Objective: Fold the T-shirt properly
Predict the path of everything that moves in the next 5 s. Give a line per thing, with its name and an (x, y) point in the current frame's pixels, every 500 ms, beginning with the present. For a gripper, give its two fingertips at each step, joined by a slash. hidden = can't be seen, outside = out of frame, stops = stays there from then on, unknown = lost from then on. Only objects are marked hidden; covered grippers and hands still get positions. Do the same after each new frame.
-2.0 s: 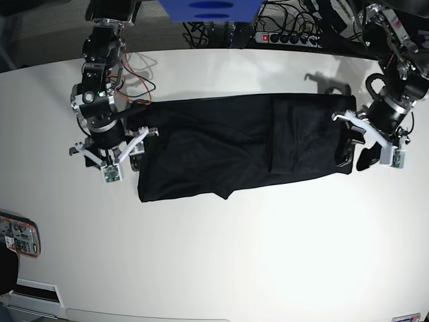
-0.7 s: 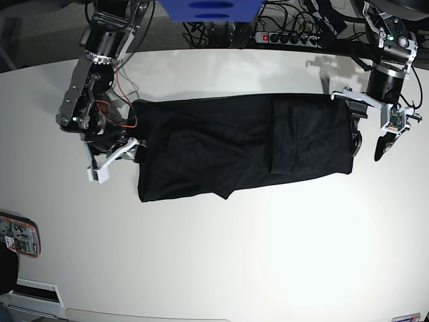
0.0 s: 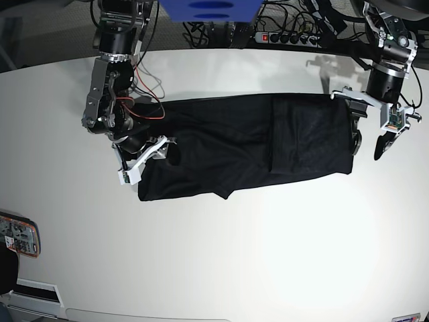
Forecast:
black T-shirt: (241, 144) (241, 144) (223, 141) (184, 148) (188, 153) (200, 149) (209, 150) (218, 151) stops
robot's left gripper: (379, 160)/(358, 155) (379, 160)/(358, 155) (381, 160)/(360, 155) (385, 159)/(363, 155) (385, 159)/(363, 155) (385, 159)/(363, 155) (383, 156)/(362, 152) (382, 153)/(361, 149) (382, 151)/(361, 147) (382, 151)/(361, 147) (403, 148)/(383, 146)
robot's right gripper: (175, 147)/(157, 146) (167, 143)/(165, 143) (139, 141)/(137, 141) (98, 155)/(96, 154) (131, 180)/(129, 180) (179, 145)/(177, 146) (202, 160)/(201, 161) (237, 155)/(236, 156) (259, 143)/(248, 157) (282, 147)/(264, 170) (257, 182)/(230, 202)

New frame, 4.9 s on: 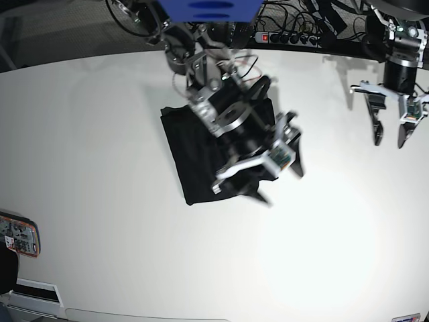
robot's left gripper: (400, 149)/(379, 146) (401, 148)/(380, 146) (400, 147)/(379, 144) (399, 146)/(379, 144) (391, 145)/(370, 143) (391, 146)/(370, 144) (391, 144)/(371, 142) (391, 144)/(371, 142) (391, 144)/(371, 142) (392, 145)/(372, 142) (406, 142)/(386, 140)
robot's right gripper: (281, 175)/(254, 196) (227, 164)/(203, 181) (239, 137)/(219, 156) (273, 162)/(254, 184) (298, 161)/(279, 184) (279, 165)/(255, 186) (251, 144)/(231, 164) (237, 144)/(217, 162) (234, 144)/(214, 162) (243, 147)/(222, 165) (255, 173)/(234, 191)

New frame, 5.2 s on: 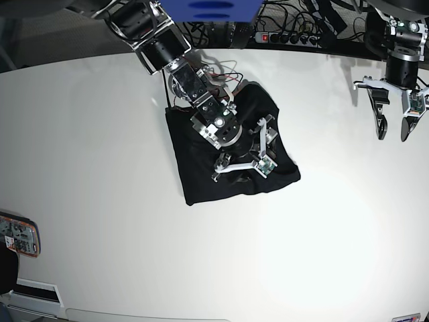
black T-shirt: (228, 148) (229, 148) (230, 149) (231, 150) (231, 149) (240, 148) (248, 148) (255, 149) (256, 154) (261, 151) (255, 146)
robot's left gripper: (406, 142)/(386, 140) (373, 147)/(352, 144) (277, 135)/(257, 124) (263, 124)/(245, 113) (290, 125)/(272, 116) (312, 138)/(295, 130) (325, 167)/(309, 160) (318, 194)/(303, 186) (295, 211)/(282, 201) (294, 211)/(280, 201) (337, 199)/(321, 190)
robot's right gripper: (259, 156)/(239, 174) (271, 184)/(248, 204) (230, 220)/(205, 235) (209, 231)/(185, 242) (210, 213)/(187, 224) (197, 201)/(174, 212) (199, 167)/(176, 179) (191, 150)/(167, 163) (206, 124)/(183, 139) (215, 117)/(193, 133) (195, 147)/(170, 161)

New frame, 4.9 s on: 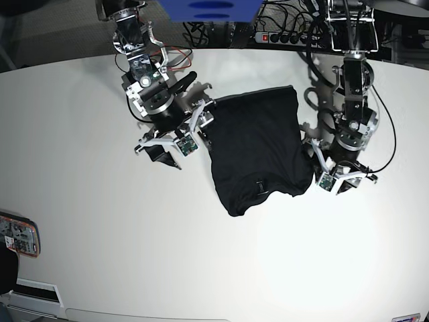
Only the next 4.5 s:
robot's left gripper: (336, 198)/(320, 189) (349, 187)/(329, 178) (371, 138)/(347, 131) (368, 100)/(346, 94) (331, 34)/(314, 24) (311, 9)/outside outside (306, 8)/outside stops
robot's right gripper: (195, 146)/(170, 160) (179, 155)/(152, 171) (135, 155)/(103, 167) (91, 113)/(60, 121) (91, 44)/(64, 54) outside (119, 6)/(99, 13) (119, 9)/(101, 19) (121, 0)/(103, 11) (123, 3)/(105, 13)

